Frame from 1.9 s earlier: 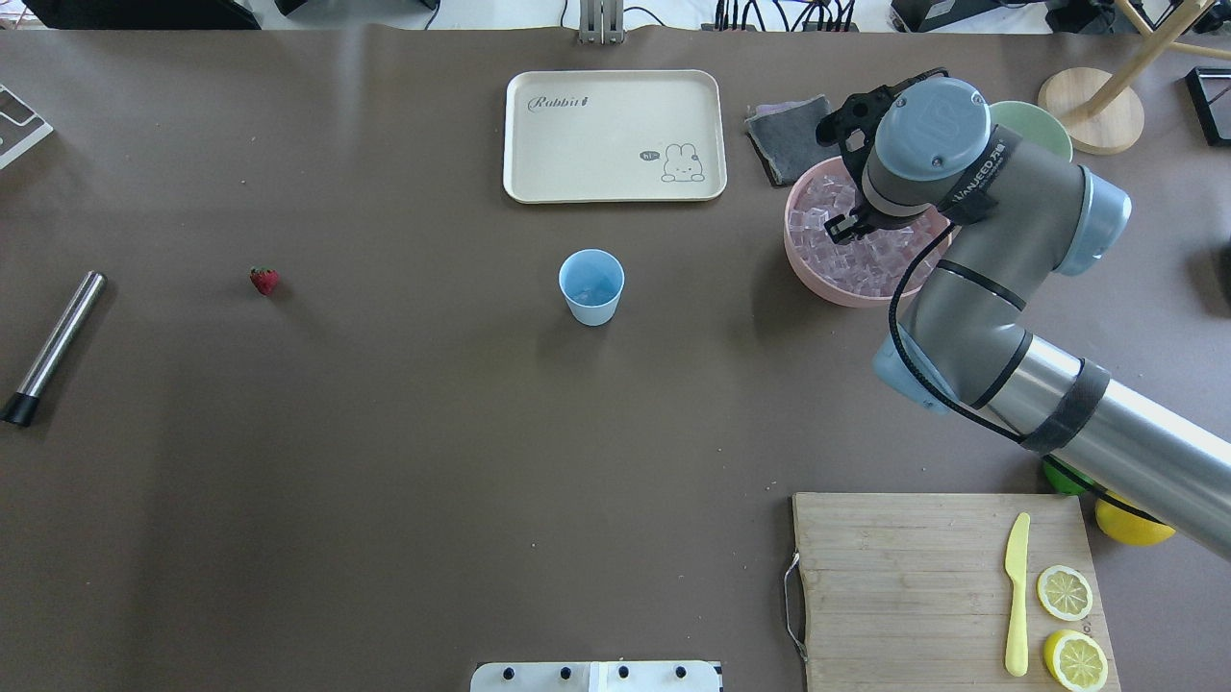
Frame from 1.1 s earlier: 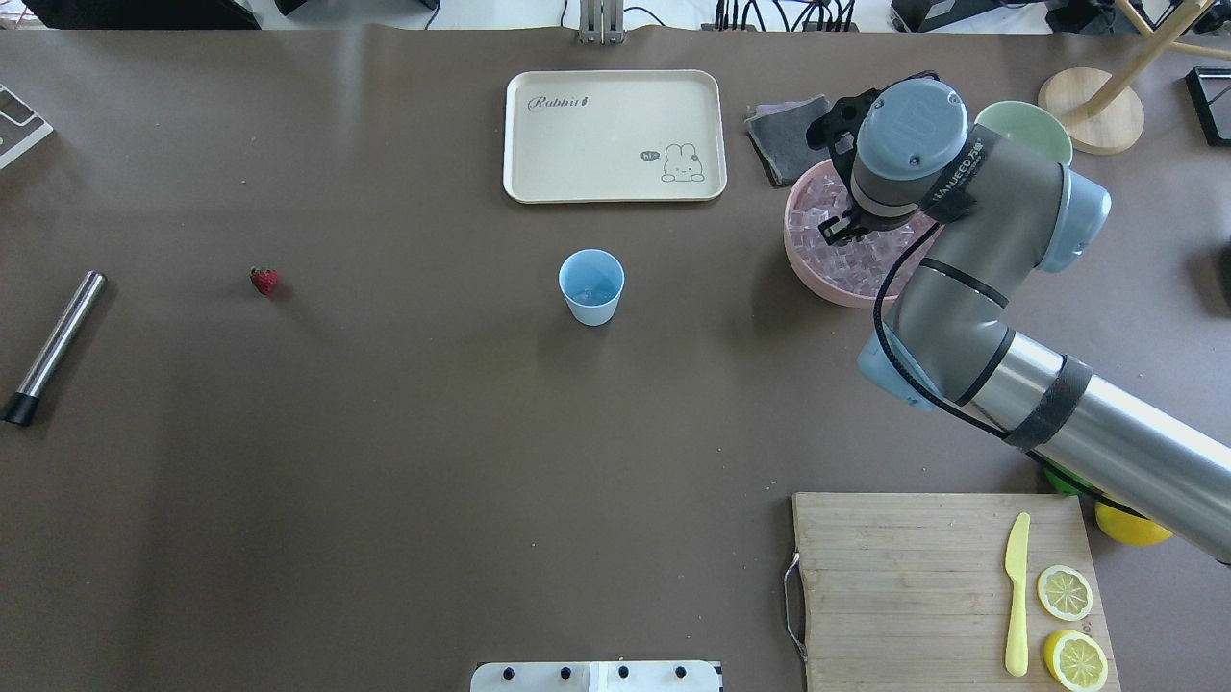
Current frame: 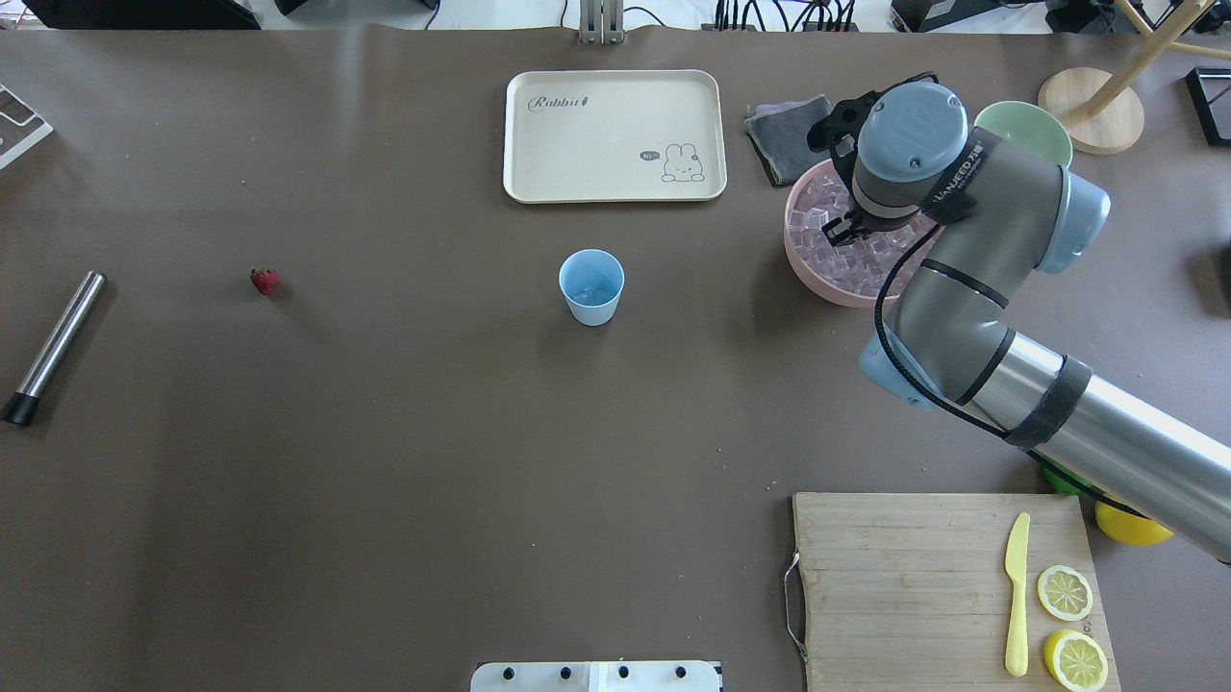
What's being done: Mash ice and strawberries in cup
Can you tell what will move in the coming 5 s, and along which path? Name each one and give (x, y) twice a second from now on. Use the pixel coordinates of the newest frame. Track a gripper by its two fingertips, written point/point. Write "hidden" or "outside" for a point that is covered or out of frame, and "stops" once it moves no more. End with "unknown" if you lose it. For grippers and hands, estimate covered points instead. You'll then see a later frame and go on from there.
clear ice cube: (827, 235) (806, 201) (645, 233) (556, 280) (570, 277) (589, 295) stops
robot's left gripper: outside outside outside outside outside outside outside outside/(50, 252) (31, 252)/(101, 251) (146, 264)/(214, 273) (218, 251)/(282, 257)
robot's right gripper: (862, 231)/(879, 222) (838, 200)/(854, 192) (677, 233)/(694, 228) (580, 280)/(597, 276) (580, 271)/(633, 259) (730, 184)/(801, 173) (1041, 159)/(1109, 148) outside outside outside outside

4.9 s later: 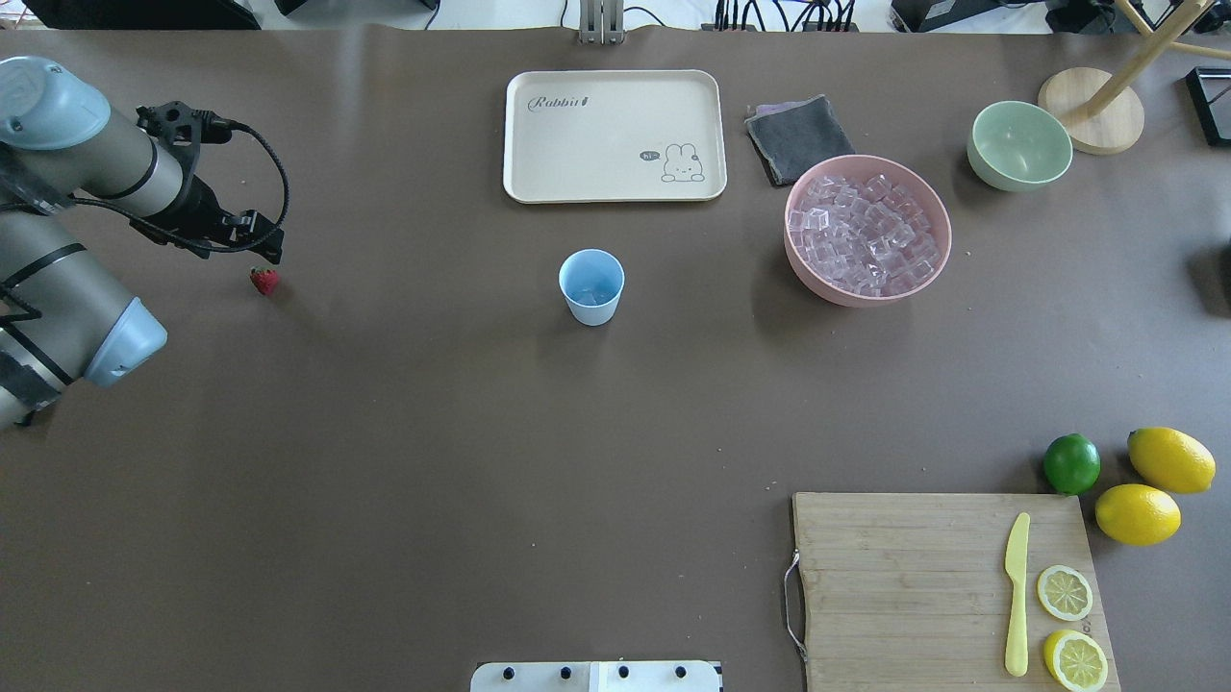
red strawberry: (264, 281) (264, 281) (264, 281) (263, 281) (304, 272) (397, 252) (502, 254) (570, 275) (591, 283) stops
robot's left gripper: (210, 252)/(275, 259) (234, 260)/(292, 266) (238, 264)/(295, 269) (243, 273)/(281, 277) (259, 264)/(282, 266) (334, 222)/(358, 219) (482, 249)/(507, 242) (564, 270)/(588, 261) (562, 272)/(602, 258) (457, 262)/(529, 245) (248, 272)/(319, 267)

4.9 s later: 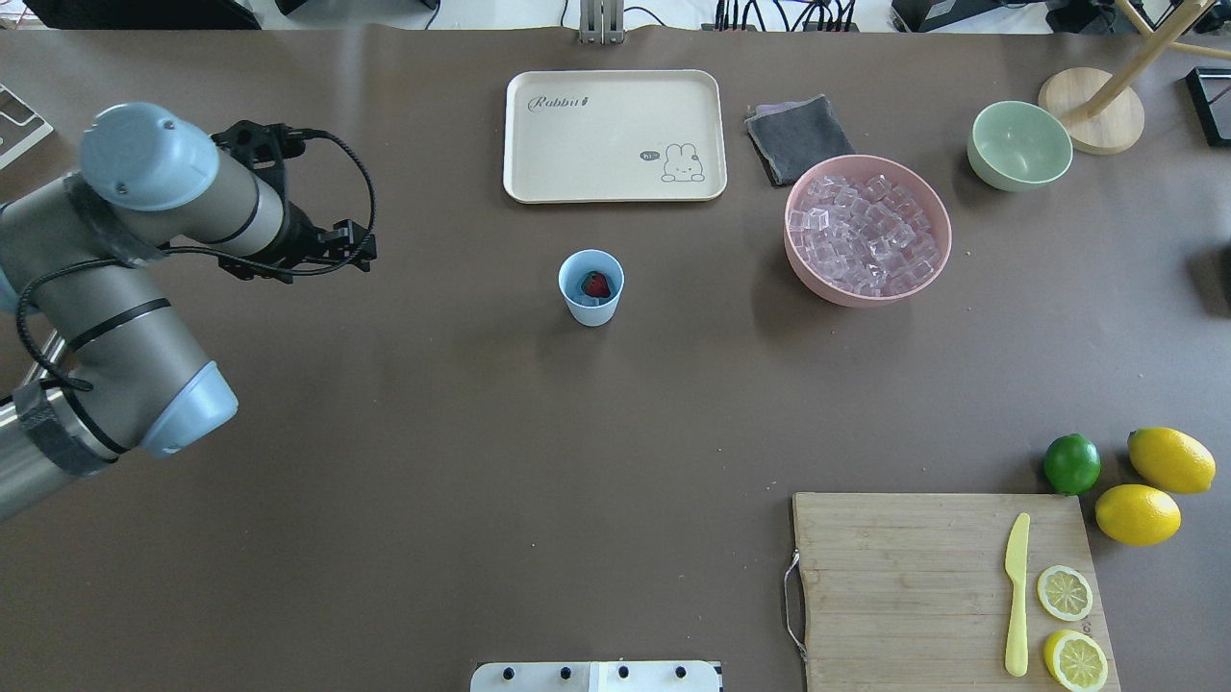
steel muddler with black tip: (54, 348) (54, 348) (53, 348) (53, 348) (52, 348) (56, 343) (83, 288) (153, 132) (252, 46) (400, 75) (548, 104)
robot's left gripper: (294, 274)/(364, 264) (85, 263)/(154, 273) (44, 273)/(104, 286) (58, 294)/(91, 302) (61, 307)/(91, 315) (65, 309)/(87, 315) (93, 259)/(111, 263) (145, 76)/(165, 80) outside (482, 44)/(506, 46) (581, 59)/(607, 64)

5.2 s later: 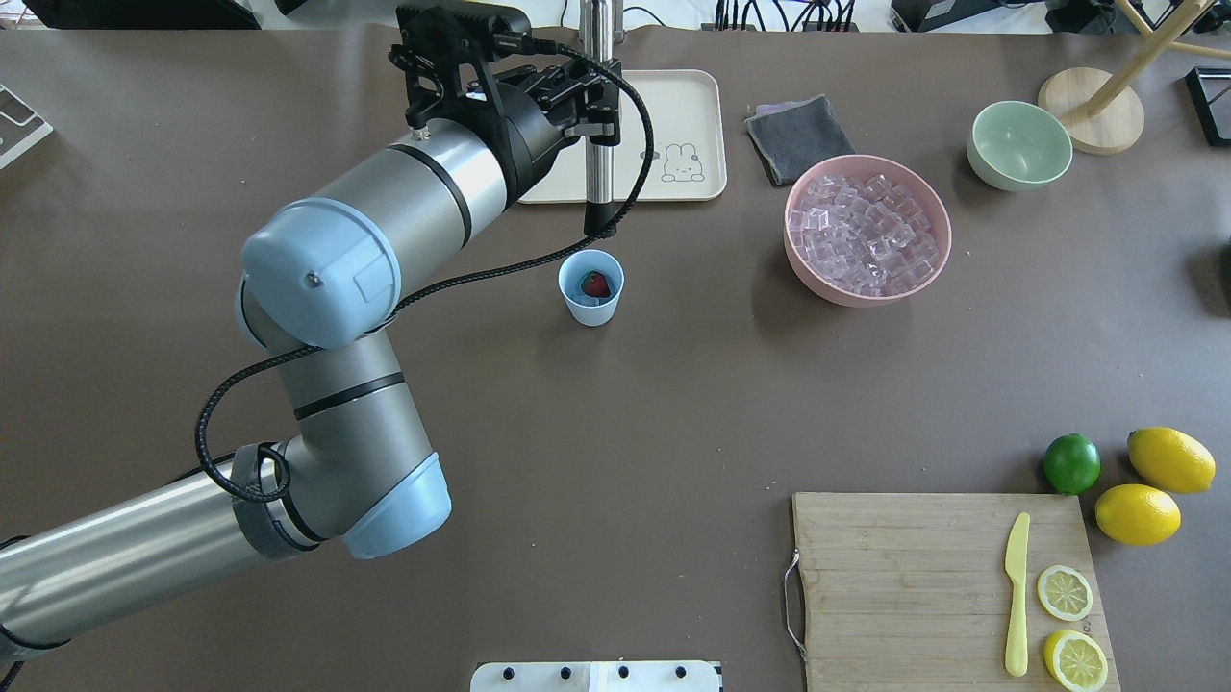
steel muddler with black tip: (598, 113) (593, 153) (586, 188) (563, 190) (564, 206) (578, 217) (591, 215) (592, 216) (592, 218) (591, 213) (598, 180)
robot's left gripper: (589, 65)/(615, 70) (587, 102)/(613, 105) (573, 147)/(596, 151) (549, 154)/(574, 158) (540, 171)/(565, 174) (559, 179)/(585, 183) (571, 177)/(597, 181) (575, 169)/(600, 173) (574, 179)/(598, 182) (574, 183)/(598, 187) (586, 137)/(611, 142)

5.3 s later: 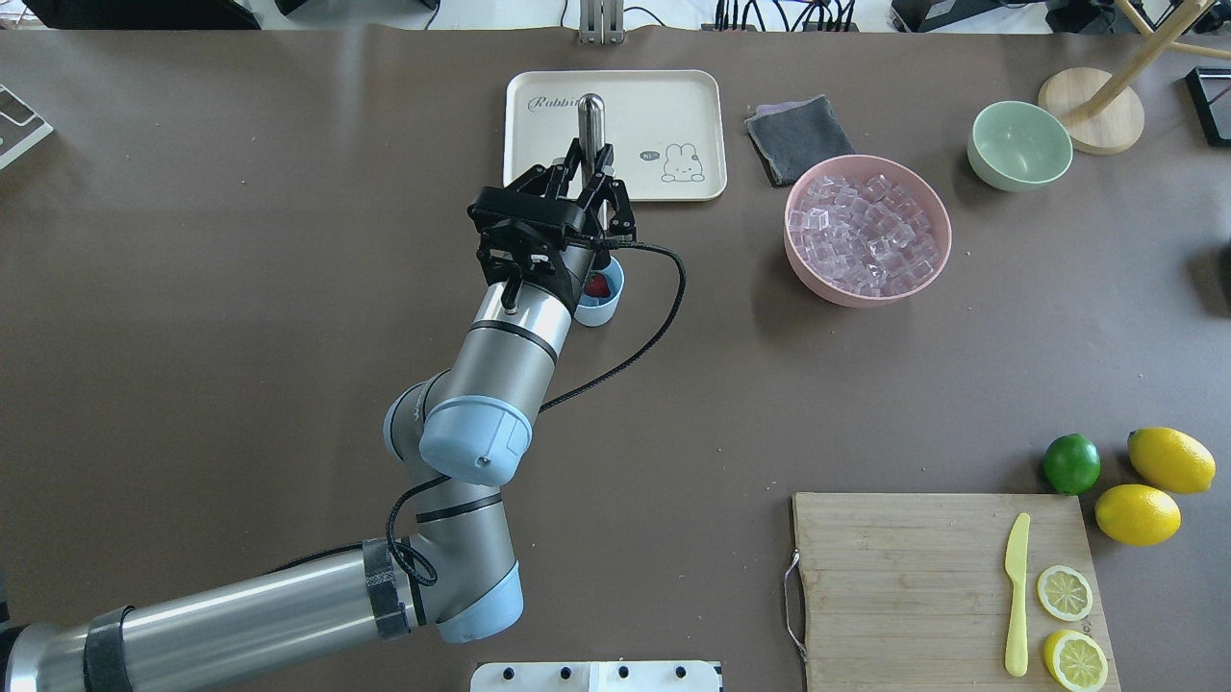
steel muddler with black tip: (596, 183) (589, 214) (593, 185) (568, 197) (523, 218) (470, 230) (374, 258) (201, 321) (110, 371) stops
robot's left gripper: (583, 145)/(608, 150) (574, 182)/(597, 185) (583, 155)/(607, 160) (584, 127)/(608, 130) (503, 181)/(520, 179) (467, 184)/(484, 180) (382, 221)/(398, 216) (203, 279)/(220, 278) (104, 329)/(125, 329) (16, 238)/(79, 236) outside

